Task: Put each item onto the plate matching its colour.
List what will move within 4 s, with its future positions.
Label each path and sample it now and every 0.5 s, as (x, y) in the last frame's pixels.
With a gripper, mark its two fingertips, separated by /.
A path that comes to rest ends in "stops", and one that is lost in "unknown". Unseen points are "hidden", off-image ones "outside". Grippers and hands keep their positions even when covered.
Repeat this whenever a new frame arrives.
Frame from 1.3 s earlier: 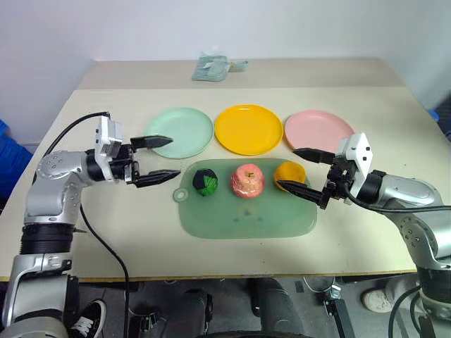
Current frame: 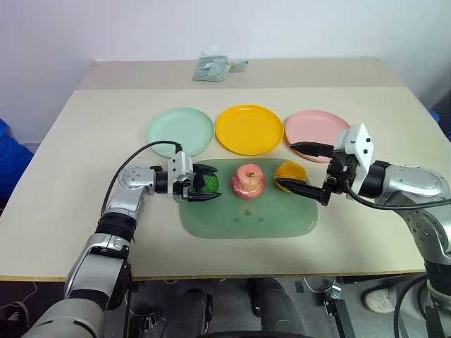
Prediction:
green and black toy vegetable: (205, 182) (184, 140) (179, 127) (189, 140) stops
pinkish red apple: (248, 181) (251, 181) (252, 181) (250, 181) (268, 162) (300, 131) (319, 124) (329, 125) (340, 126)
yellow-orange citrus fruit: (290, 176) (293, 177) (294, 178) (291, 177) (290, 177) (289, 176) (287, 174) (284, 168) (280, 163)
left gripper: (218, 170)/(222, 194) (189, 134)/(198, 141) (181, 127)/(190, 137) (192, 147)/(195, 173) (194, 154)/(197, 182) (196, 150)/(201, 178) stops
right gripper: (290, 146)/(273, 180) (289, 140)/(272, 172) (276, 142)/(260, 173) (254, 152)/(240, 180) (269, 143)/(255, 164) (299, 121)/(286, 132) (309, 123)/(296, 131) (297, 137)/(282, 151) (285, 151)/(268, 170)

